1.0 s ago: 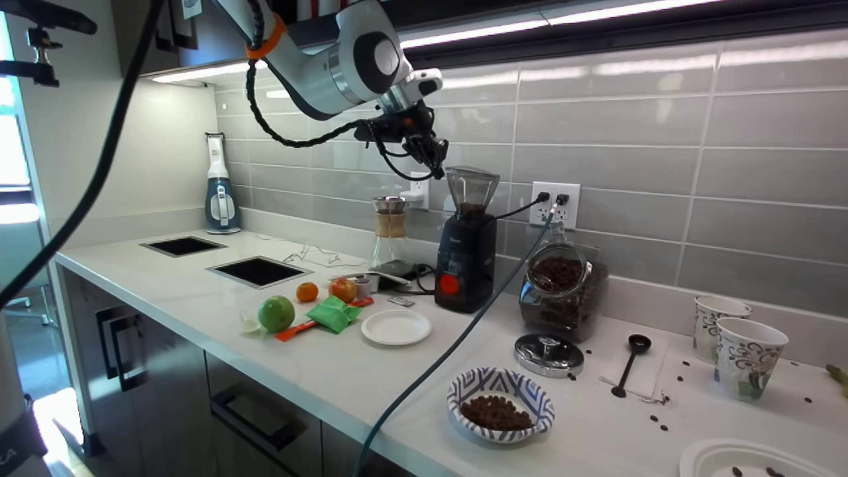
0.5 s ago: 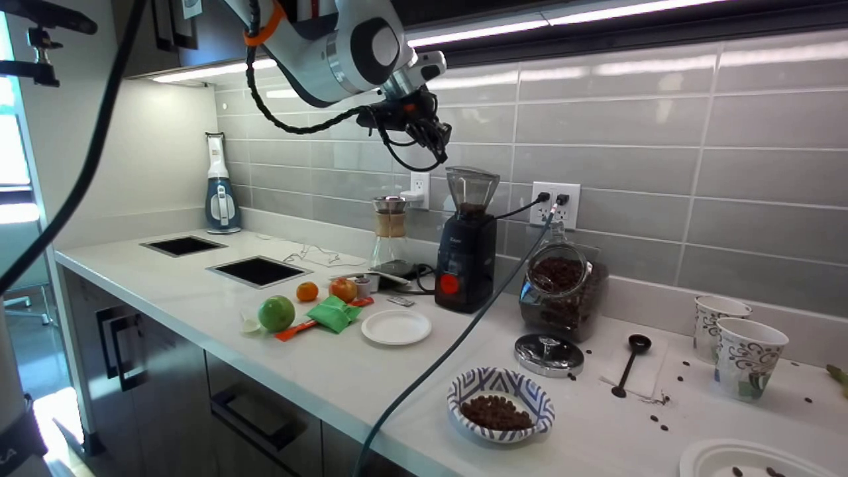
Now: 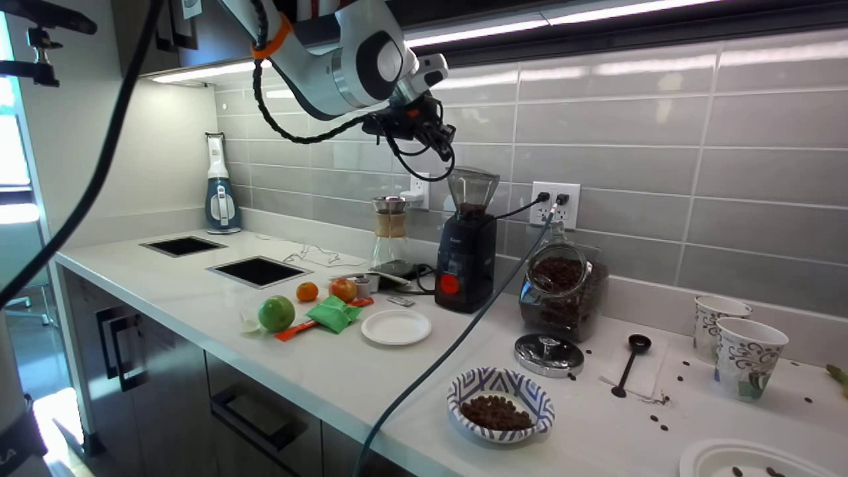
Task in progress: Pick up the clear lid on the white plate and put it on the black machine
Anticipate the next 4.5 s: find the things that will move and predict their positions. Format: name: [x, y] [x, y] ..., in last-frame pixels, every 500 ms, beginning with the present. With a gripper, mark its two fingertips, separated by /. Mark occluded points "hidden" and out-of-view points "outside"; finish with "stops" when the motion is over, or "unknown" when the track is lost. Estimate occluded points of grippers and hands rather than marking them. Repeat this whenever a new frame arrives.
gripper: [448, 158]/[448, 158] [450, 165]/[449, 165] [451, 166]/[451, 166] [454, 169]/[453, 169] [456, 167]/[455, 167] [461, 157]/[461, 157] [467, 155]/[455, 155] [454, 155]/[426, 155] [439, 145]/[410, 146] [423, 136]/[397, 140]

